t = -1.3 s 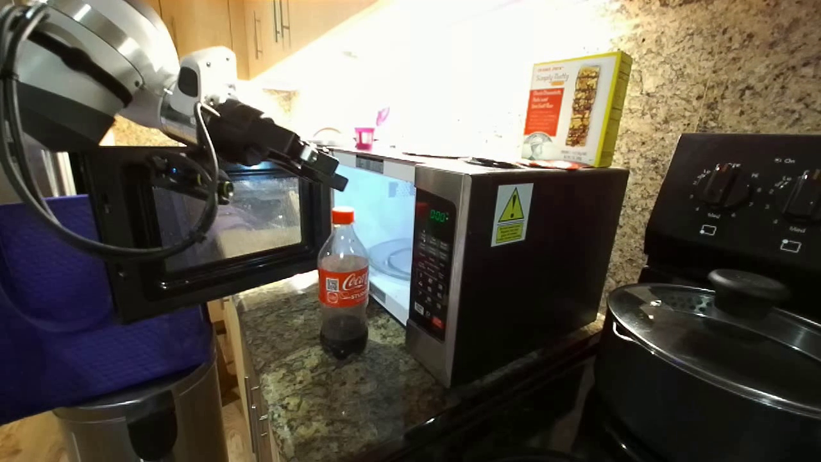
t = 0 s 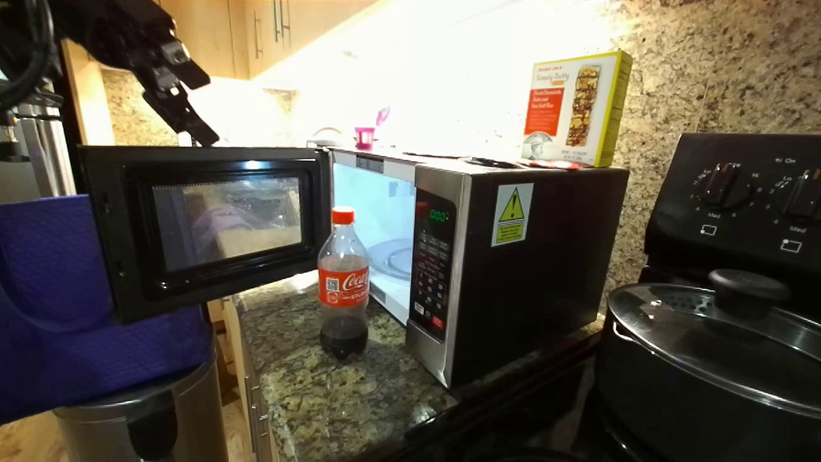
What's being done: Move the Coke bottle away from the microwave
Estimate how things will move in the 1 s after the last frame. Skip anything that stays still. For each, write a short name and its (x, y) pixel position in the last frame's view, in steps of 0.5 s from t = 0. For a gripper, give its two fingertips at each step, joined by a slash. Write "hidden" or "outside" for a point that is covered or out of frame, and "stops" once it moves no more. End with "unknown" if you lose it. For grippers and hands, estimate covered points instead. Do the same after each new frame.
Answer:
gripper: (203, 86)/(216, 140) (114, 1)/(119, 56) (166, 87)/(146, 109)

